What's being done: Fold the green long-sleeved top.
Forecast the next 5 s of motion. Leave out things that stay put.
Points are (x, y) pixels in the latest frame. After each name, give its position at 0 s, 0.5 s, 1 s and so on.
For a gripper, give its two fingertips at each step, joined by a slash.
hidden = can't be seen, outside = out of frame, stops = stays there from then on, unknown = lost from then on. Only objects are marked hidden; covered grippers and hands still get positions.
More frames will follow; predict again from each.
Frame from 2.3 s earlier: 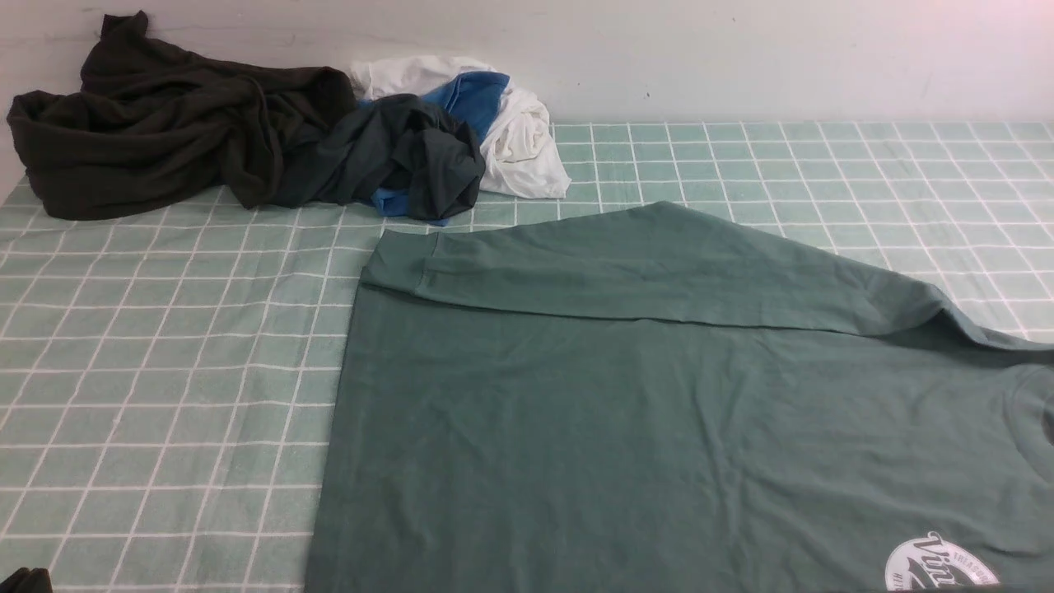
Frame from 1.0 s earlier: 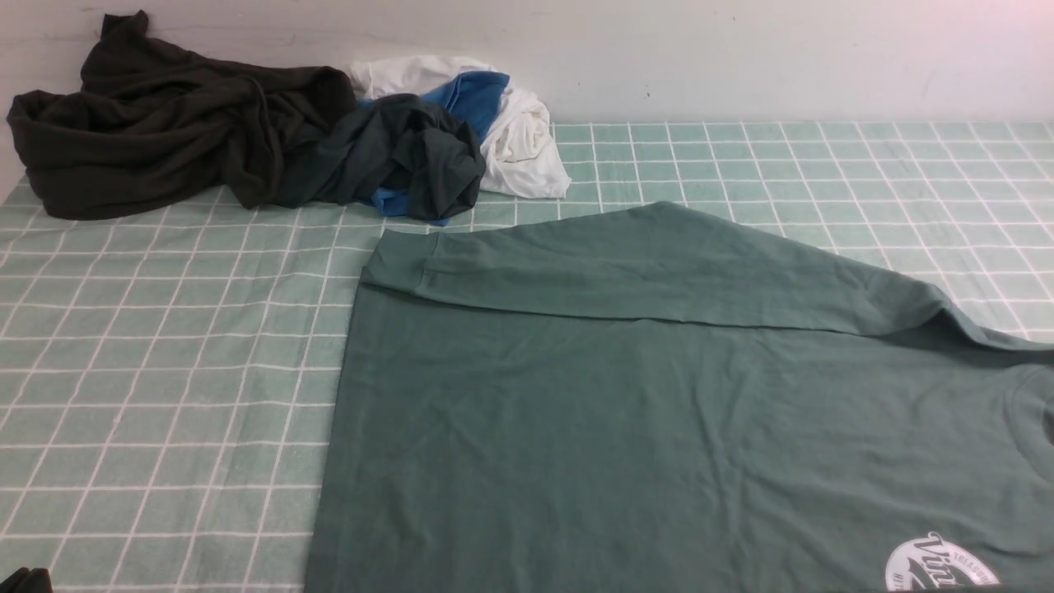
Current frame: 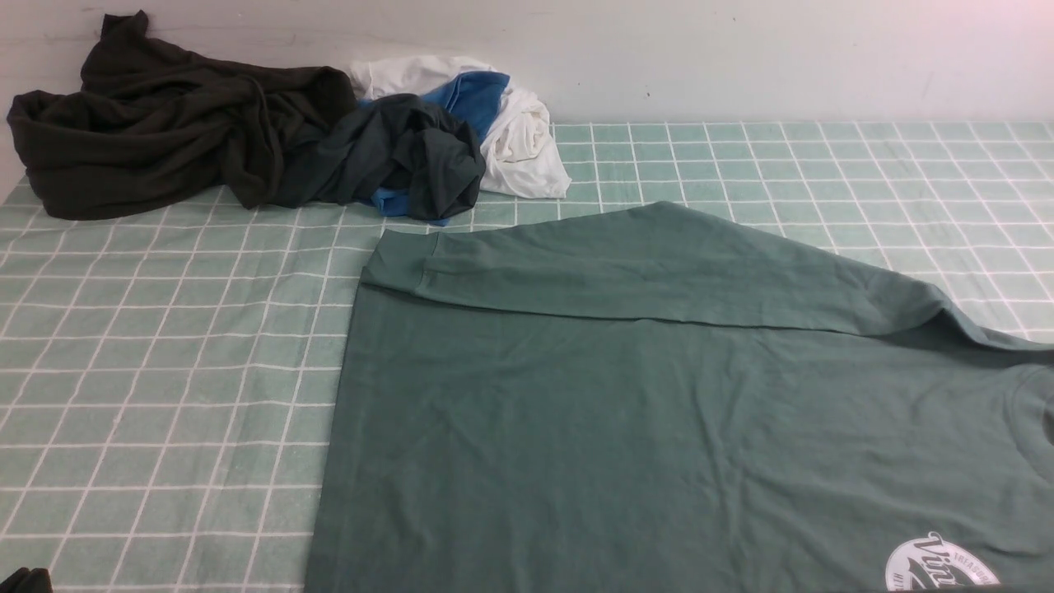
robot's left gripper: (39, 591)/(39, 591) (39, 591)/(39, 591) (39, 591)/(39, 591) (39, 591)/(39, 591) (109, 579)/(109, 579) (115, 549)/(115, 549) (130, 501)/(130, 501) outside outside outside (425, 448)/(425, 449)
robot's right gripper: outside outside outside outside outside outside outside outside (1017, 591)/(1017, 591) (1014, 583)/(1014, 583) outside

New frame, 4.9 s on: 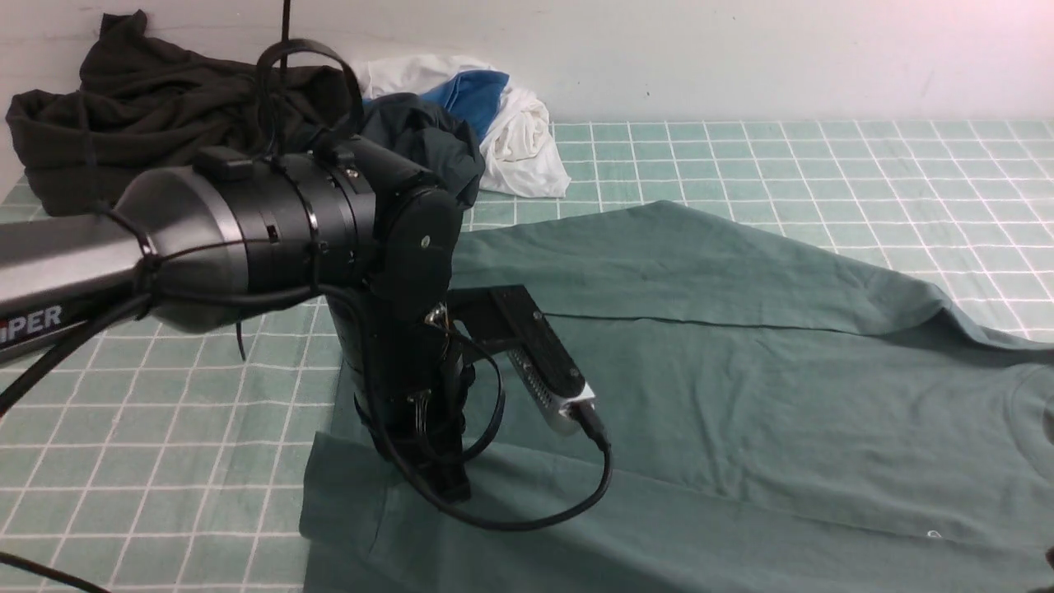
green long-sleeved top: (682, 437) (682, 436) (682, 435) (682, 435) (682, 435) (682, 434) (682, 439) (682, 452) stops
robot's left gripper: (419, 472)/(419, 472) (437, 399)/(437, 400) (429, 328)/(462, 359) (352, 263)/(401, 275) (378, 256)/(418, 258) (412, 247)/(414, 247) (474, 166)/(476, 166) (357, 359)/(365, 360) (310, 548)/(361, 564) outside outside
robot's right gripper: outside outside (1048, 503)/(1049, 503) (1017, 436)/(1018, 436) (988, 451)/(989, 451) (981, 452)/(982, 452) (1002, 447)/(1003, 447) outside outside outside outside

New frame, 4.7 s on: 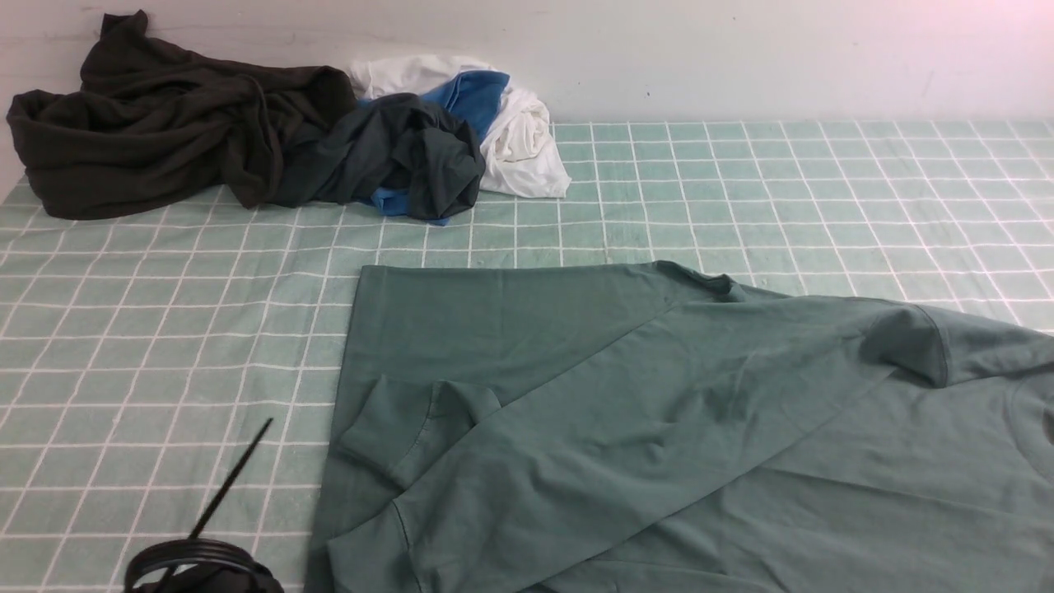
green long-sleeved top: (682, 458) (682, 458) (669, 463) (646, 474) (646, 474) (646, 474) (646, 474) (646, 474) (644, 468) (634, 423) (624, 370)
robot's left gripper: outside outside outside outside outside outside outside outside outside (217, 346)/(219, 349) (303, 246)/(307, 250)
robot's right gripper: outside outside (1028, 563)/(1036, 551) outside outside outside outside outside outside (890, 345)/(891, 341) (821, 290)/(823, 285)

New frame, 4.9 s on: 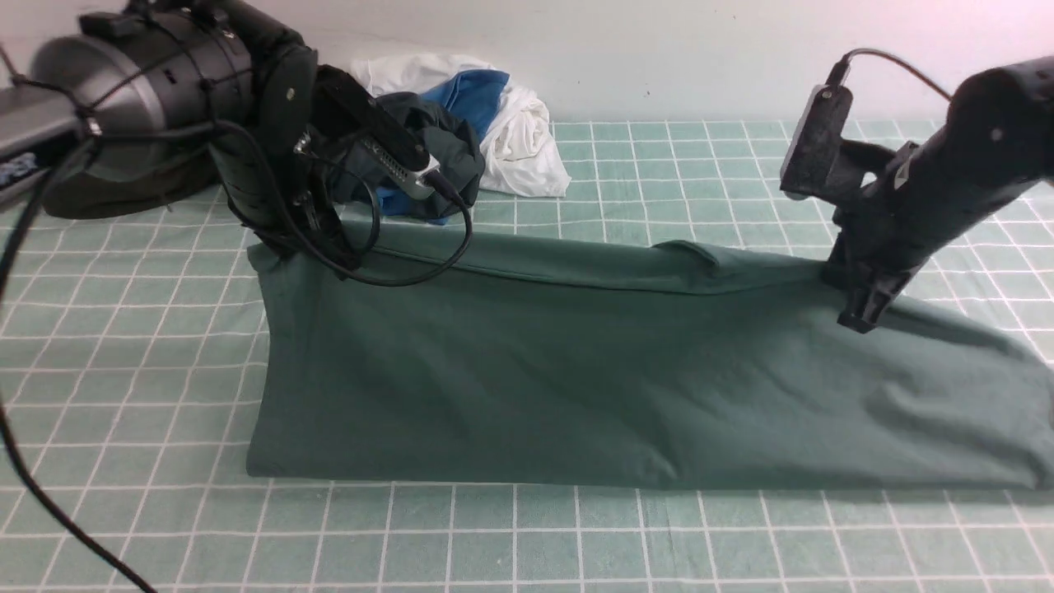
green long-sleeved top: (622, 367) (629, 381) (631, 386) (629, 384) (629, 384) (629, 384) (629, 384) (695, 364) (552, 364) (527, 382) (522, 385)
robot's left gripper: (292, 237)/(294, 240) (266, 211)/(311, 242) (301, 241)/(328, 257) (345, 299)/(345, 299) (336, 380)/(336, 380) (293, 401)/(293, 401) (279, 417)/(279, 417) (115, 413)/(115, 413) (13, 458)/(13, 458) outside outside
robot's right gripper: (835, 283)/(836, 279) (804, 261)/(843, 233) (653, 333)/(688, 322) (828, 169)/(869, 166) outside (1040, 444)/outside (1040, 452)/outside outside (522, 232)/(526, 229) (345, 313)/(385, 285) (426, 138)/(447, 120)

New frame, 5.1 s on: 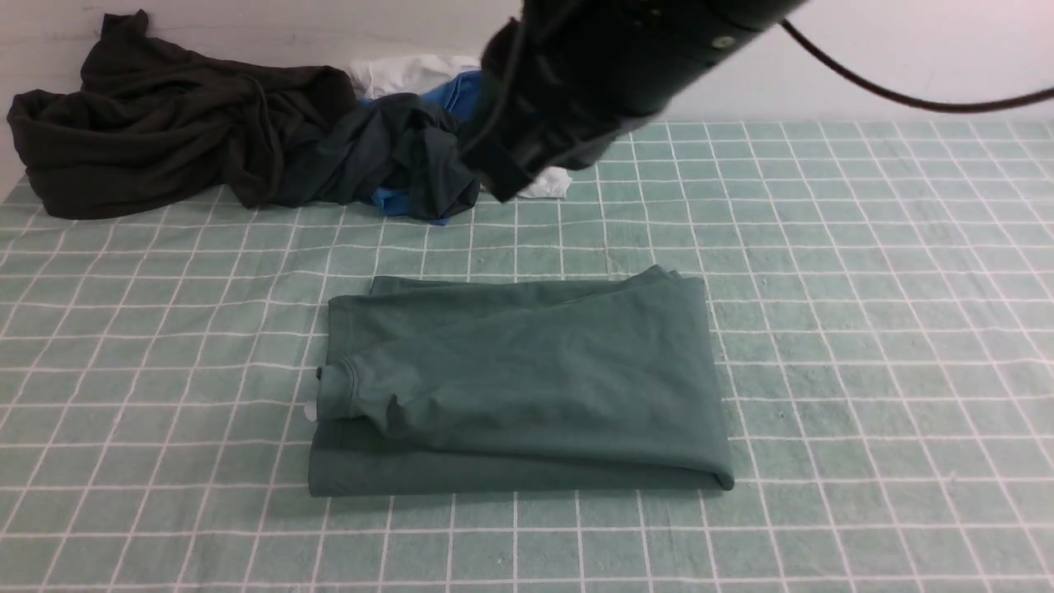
robot's right gripper: (477, 147)/(483, 140) (813, 157)/(813, 157) (918, 296)/(918, 296) (905, 296)/(906, 296) outside outside outside outside outside stops

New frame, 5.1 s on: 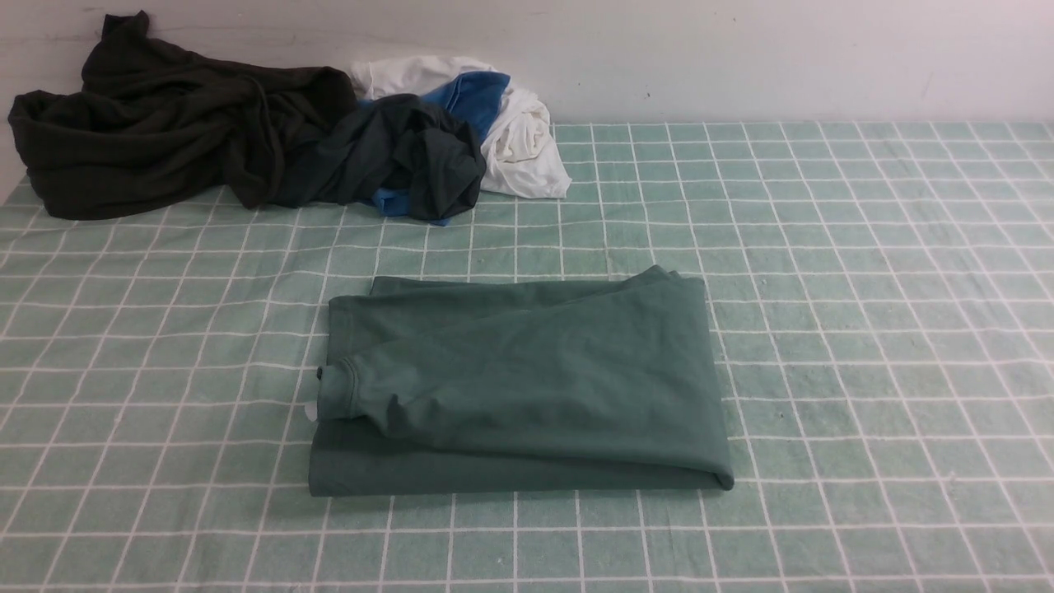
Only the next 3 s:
robot's left gripper: outside outside (5, 588)/(5, 588) stops

